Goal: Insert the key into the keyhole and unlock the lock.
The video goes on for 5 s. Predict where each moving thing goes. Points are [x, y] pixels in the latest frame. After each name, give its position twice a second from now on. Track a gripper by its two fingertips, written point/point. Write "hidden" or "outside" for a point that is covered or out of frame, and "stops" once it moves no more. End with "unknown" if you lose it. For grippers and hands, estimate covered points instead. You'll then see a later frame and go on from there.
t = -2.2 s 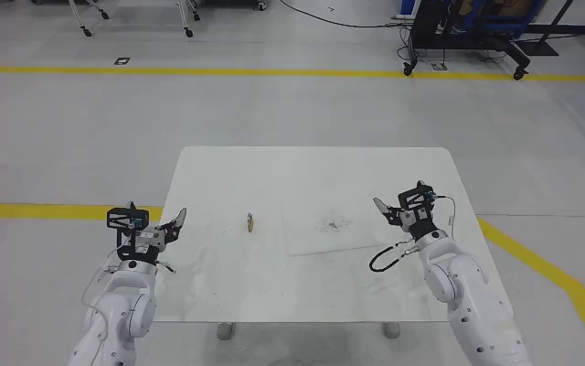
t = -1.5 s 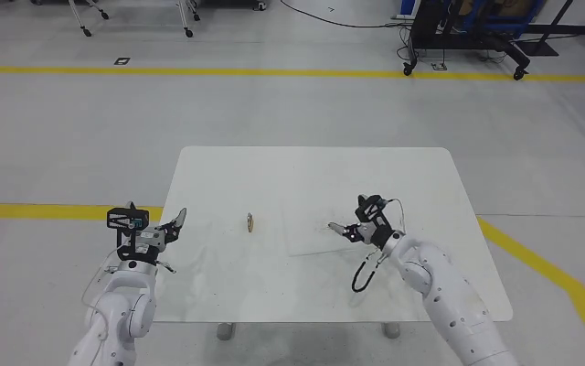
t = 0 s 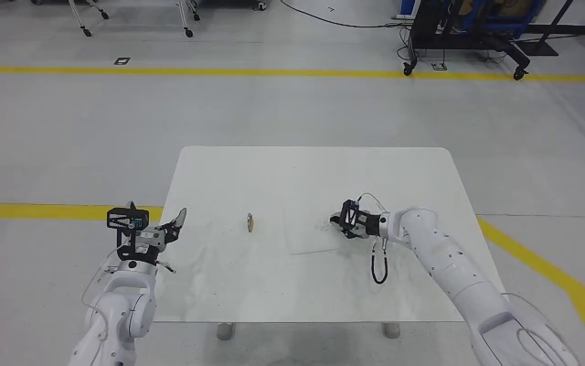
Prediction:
small silver key: [333, 223] [331, 210] [339, 205] [342, 203] [342, 204] [332, 206] [320, 208] [312, 211] [306, 216] stops
robot's left gripper: [134, 203]/[192, 211] [134, 203]/[193, 211] [134, 203]/[193, 211] [179, 202]/[220, 208] [268, 198]/[281, 196] [278, 206]/[274, 215] [292, 214]/[286, 217] [305, 223]/[303, 226] [304, 218]/[303, 219] [307, 221]/[307, 222] [300, 215]/[300, 215]
robot's right gripper: [330, 223]/[330, 223] [329, 210]/[330, 210] [343, 200]/[343, 199] [343, 200]/[343, 199] [343, 200]/[343, 199] [325, 208]/[325, 207] [323, 196]/[323, 196] [314, 202]/[314, 202] [308, 206]/[308, 206] stops

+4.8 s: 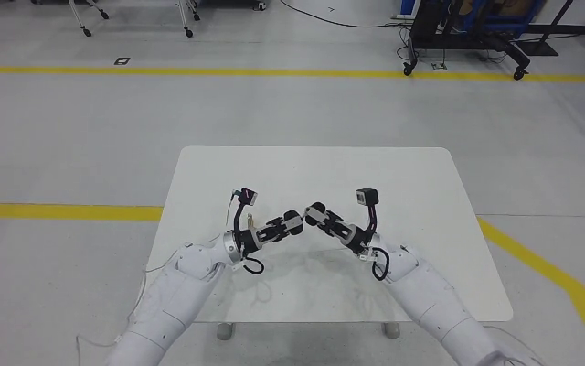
small silver key: [304, 216] [304, 216] [303, 215] [302, 214] [300, 211] [299, 209] [293, 205] [297, 215] [308, 234] [311, 241] [314, 239]
robot's left gripper: [304, 218]/[304, 219] [299, 214]/[299, 215] [296, 216]/[295, 218] [303, 216]/[303, 217] [300, 213]/[299, 213] [297, 211]/[297, 211] [285, 203]/[285, 203] [300, 228]/[300, 228] [306, 239]/[306, 239] stops
robot's right gripper: [307, 209]/[307, 209] [306, 210]/[306, 210] [304, 212]/[304, 212] [304, 211]/[304, 211] [304, 209]/[304, 209] [307, 208]/[305, 206] [331, 202]/[322, 196] [324, 239]/[324, 213] [321, 249]/[317, 228] [314, 244]/[313, 239] [315, 242]/[315, 242]

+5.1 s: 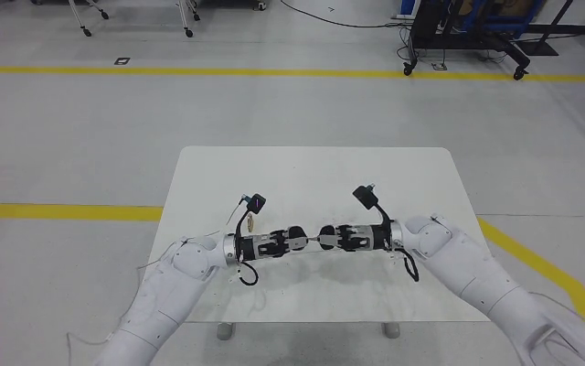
small silver key: [314, 239] [323, 230] [329, 222] stops
brass padlock: [250, 222] hidden hidden [250, 222] [254, 222] [257, 221] [271, 219] [256, 224] stops
robot's left gripper: [307, 237]/[308, 242] [300, 234]/[302, 249] [247, 210]/[277, 232] [237, 219]/[275, 233] [248, 218]/[263, 224] [257, 222]/[258, 222] [268, 219]/[268, 220] [256, 224]/[256, 224] [257, 225]/[257, 225] [259, 223]/[260, 223] [260, 224]/[262, 225]
robot's right gripper: [318, 239]/[318, 239] [332, 224]/[332, 224] stops

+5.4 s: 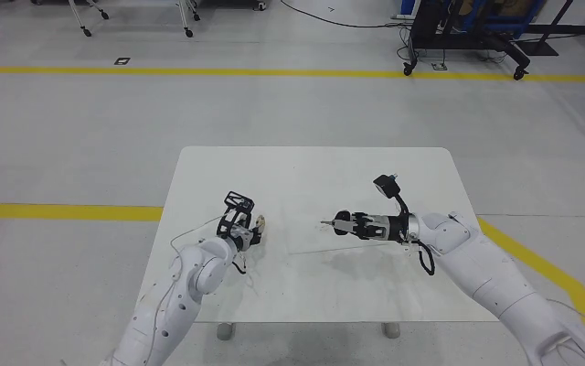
small silver key: [329, 222] [326, 223] [323, 224] [319, 223] [309, 217] [304, 201] [302, 195] [303, 194] [304, 193] [312, 197] [312, 201]
brass padlock: [260, 224] [265, 220] [271, 215] [278, 210] [288, 207] [288, 210] [286, 210] [283, 208] [279, 205] [291, 197] [288, 190]
robot's left gripper: [252, 220]/[269, 228] [262, 221]/[263, 221] [268, 217]/[269, 217] [276, 206]/[276, 206] [285, 207]/[285, 208] [280, 208]/[280, 207] [286, 209]/[286, 209] [284, 207]/[283, 207] [289, 201]/[289, 200] [306, 185]/[306, 185] [300, 181]/[300, 180]
robot's right gripper: [332, 224]/[332, 223] [332, 224]/[332, 223] [332, 224]/[332, 223] [319, 225]/[319, 225] [313, 219]/[313, 219] [306, 198]/[306, 198] [298, 199]/[298, 199] [302, 195]/[302, 195] [305, 193]/[305, 193] [317, 199]/[317, 199] [314, 202]/[314, 202]

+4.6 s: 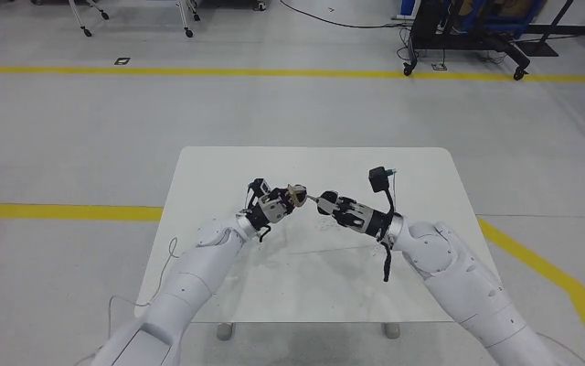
small silver key: [314, 199] [312, 201] [307, 202] [308, 199] [306, 201] [304, 202] [301, 198] [293, 195] [300, 206] stops
robot's left gripper: [306, 185]/[306, 185] [299, 177]/[299, 177] [304, 180]/[304, 180] [304, 181]/[303, 180] [307, 184]/[307, 183] [307, 185]/[307, 184] [305, 183]/[305, 182] [293, 177]/[292, 177] [307, 193]/[307, 193] [311, 195]/[310, 195] [312, 197]/[312, 196]
robot's right gripper: [316, 200]/[316, 200] [314, 203]/[314, 203] [307, 203]/[307, 203] [309, 201]/[309, 200] [304, 203]/[305, 203] [304, 204]/[305, 204] [299, 206]/[311, 196] [287, 222]/[330, 188] [314, 207]/[323, 195] [301, 218]/[301, 217] [293, 214]/[293, 214]

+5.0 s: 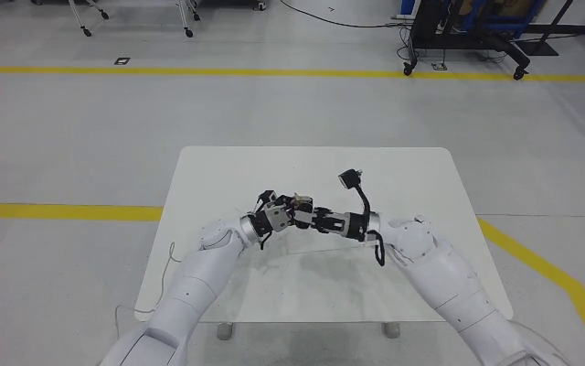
robot's left gripper: [312, 197]/[312, 196] [310, 194]/[310, 194] [307, 191]/[307, 191] [305, 192]/[305, 192] [305, 191]/[305, 191] [303, 190]/[302, 190] [303, 190]/[303, 190] [304, 191]/[304, 190] [307, 190]/[307, 190] [305, 189]/[305, 189] [297, 185]/[297, 185]
robot's right gripper: [293, 214]/[293, 214] [296, 209]/[296, 209] [311, 208]/[305, 201] [309, 219]/[333, 194] [306, 201]/[313, 198] [303, 200]/[312, 198] [300, 203]/[308, 200] [303, 202]/[304, 202] [305, 203]/[305, 204] [308, 199]/[308, 200] [316, 191]/[320, 207]

